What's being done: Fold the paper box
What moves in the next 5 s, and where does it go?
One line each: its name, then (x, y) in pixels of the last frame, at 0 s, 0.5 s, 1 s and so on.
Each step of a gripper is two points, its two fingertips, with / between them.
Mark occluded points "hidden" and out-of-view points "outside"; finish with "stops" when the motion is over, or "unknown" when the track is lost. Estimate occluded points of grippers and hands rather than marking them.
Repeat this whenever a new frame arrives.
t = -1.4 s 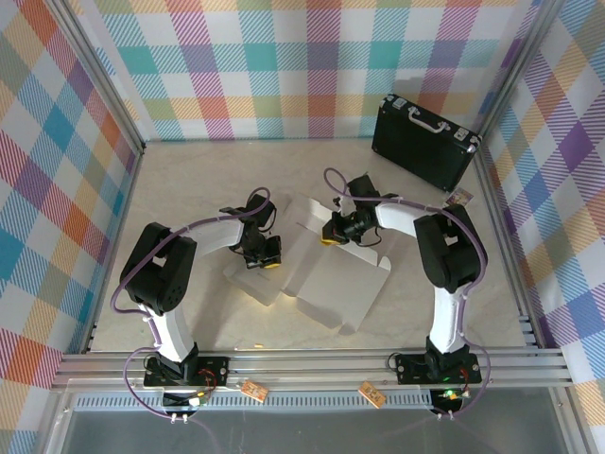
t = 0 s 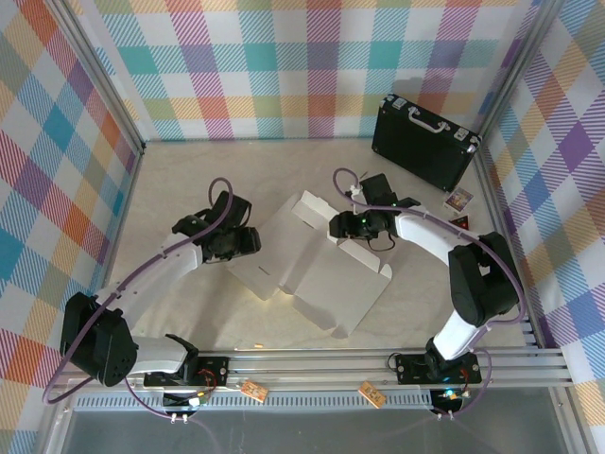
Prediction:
robot's left gripper: (236, 247)/(253, 243) (206, 278)/(229, 268) (220, 274)/(238, 263) (208, 262)/(227, 250) (208, 266)/(227, 255) (227, 298)/(229, 296) (238, 293)/(239, 292) (264, 257)/(266, 256) (280, 243)/(281, 242) (289, 235)/(289, 235) (286, 238)/(286, 238)
robot's right gripper: (332, 232)/(345, 232) (305, 243)/(321, 239) (280, 264)/(291, 259) (279, 265)/(289, 260) (280, 265)/(290, 259) (280, 265)/(290, 259) (281, 265)/(290, 260) (284, 261)/(292, 258) (288, 257)/(296, 255) (297, 253)/(307, 252) (317, 245)/(325, 245)

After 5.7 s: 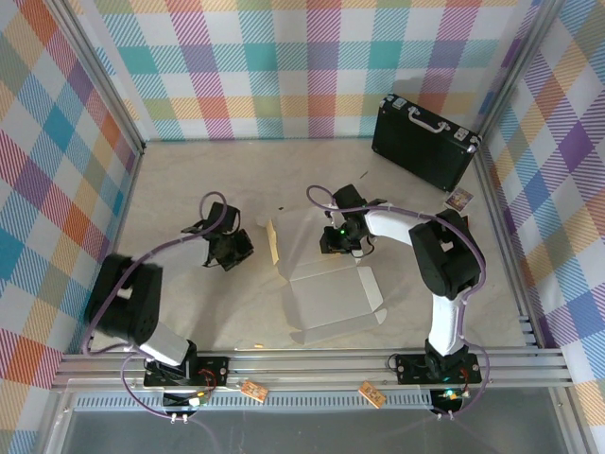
robot's left gripper: (248, 253)/(248, 253) (278, 245)/(278, 245) (289, 232)/(289, 232) (288, 234)/(289, 234) (293, 240)/(293, 240) (297, 242)/(297, 242) stops
robot's right gripper: (323, 252)/(328, 252) (322, 252)/(325, 252) (322, 253)/(326, 253) (321, 255)/(325, 256) (321, 256)/(325, 256) (317, 255)/(325, 255) (372, 235)/(391, 240) (338, 238)/(353, 241) (319, 241)/(332, 244) (319, 240)/(332, 243) (357, 232)/(370, 237)

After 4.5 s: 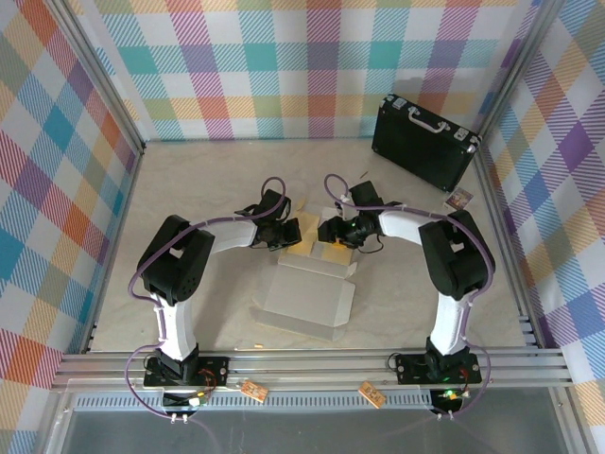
white and yellow paper box: (312, 271) (312, 271) (312, 271) (312, 271) (312, 271) (313, 274) (315, 280) (313, 281) (305, 282) stops
robot's left gripper: (298, 242)/(298, 242) (298, 241)/(298, 241) (298, 241)/(298, 241) (298, 242)/(298, 242) (298, 242)/(298, 242) (297, 241)/(297, 241) (278, 251)/(291, 247) (258, 249)/(279, 246) (268, 240)/(290, 240) (252, 244)/(264, 245) (236, 256)/(243, 256)
robot's right gripper: (319, 240)/(332, 244) (357, 231)/(369, 237) (345, 244)/(352, 247) (345, 244)/(351, 247) (347, 248)/(350, 247) (346, 247)/(351, 246) (345, 234)/(362, 232) (338, 243)/(363, 238) (324, 241)/(348, 235) (318, 243)/(342, 235) (338, 241)/(361, 234)

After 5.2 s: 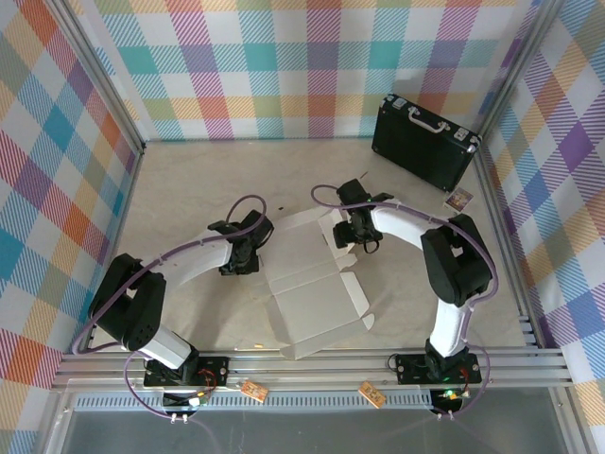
white and yellow paper box: (306, 281) (304, 281) (304, 281) (308, 267) (316, 251) (317, 246) (333, 252) (344, 255) (342, 253) (334, 244) (331, 250)
robot's left gripper: (233, 266)/(239, 266) (235, 267)/(245, 266) (225, 232)/(243, 225) (234, 233)/(250, 225) (234, 241)/(249, 233) (231, 235)/(244, 227) (224, 232)/(238, 224) (230, 238)/(245, 229) (234, 243)/(248, 234) (226, 253)/(241, 245) (244, 264)/(258, 257)
robot's right gripper: (344, 241)/(367, 236) (340, 221)/(365, 216) (303, 269)/(319, 263) (318, 266)/(334, 261) (324, 241)/(342, 232) (296, 250)/(310, 243) (315, 279)/(330, 271) (335, 253)/(355, 246) (332, 232)/(350, 229) (309, 233)/(325, 228) (321, 249)/(336, 244)

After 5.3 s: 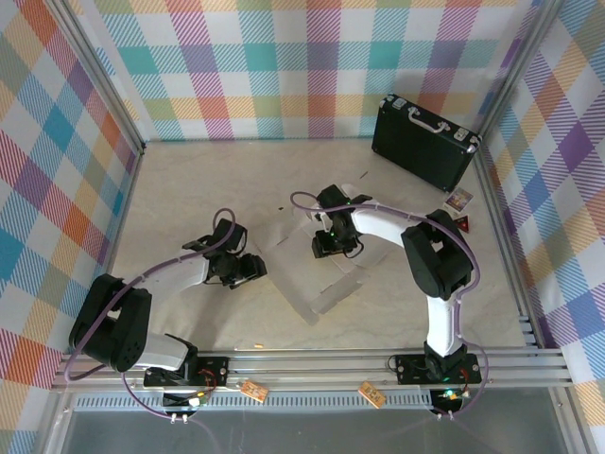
white and yellow paper box: (331, 250) (330, 249) (329, 249) (329, 256) (329, 265) (328, 269) (325, 270) stops
robot's left gripper: (249, 279)/(263, 273) (262, 281)/(275, 276) (271, 272)/(280, 268) (270, 278)/(270, 278) (271, 278)/(271, 278) (269, 278)/(269, 278) (262, 287)/(276, 277) (259, 310)/(271, 301) (247, 304)/(262, 296) (262, 316)/(275, 308) (274, 311)/(285, 303)
robot's right gripper: (319, 256)/(332, 253) (309, 255)/(321, 253) (308, 255)/(320, 253) (313, 271)/(326, 268) (309, 315)/(318, 308) (305, 325)/(314, 318) (299, 324)/(308, 318) stops

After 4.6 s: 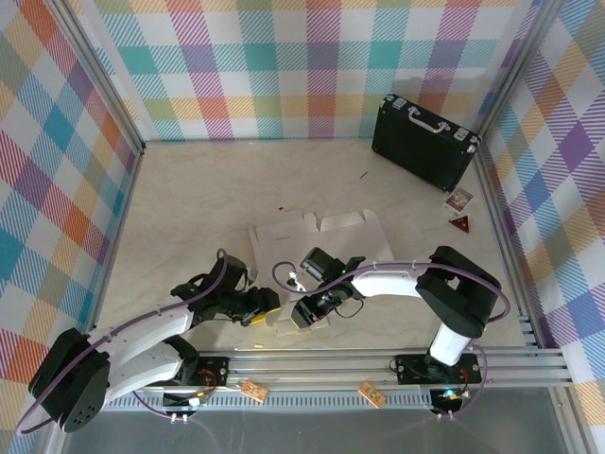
white and yellow paper box: (321, 270) (321, 270) (321, 270) (321, 270) (321, 268) (319, 264) (317, 261) (316, 253) (315, 249) stops
robot's left gripper: (267, 315)/(280, 307) (276, 309)/(286, 300) (268, 304)/(282, 294) (247, 262)/(265, 251) (237, 224)/(254, 216) (236, 222)/(250, 215) (235, 227)/(247, 218) (238, 230)/(250, 221) (228, 235)/(241, 225) (240, 246)/(249, 239) (249, 238)/(257, 234)
robot's right gripper: (297, 324)/(305, 318) (297, 324)/(305, 318) (296, 324)/(304, 318) (295, 324)/(303, 318) (295, 324)/(303, 318) (294, 303)/(307, 295) (277, 227)/(287, 227) (270, 228)/(277, 228) stops

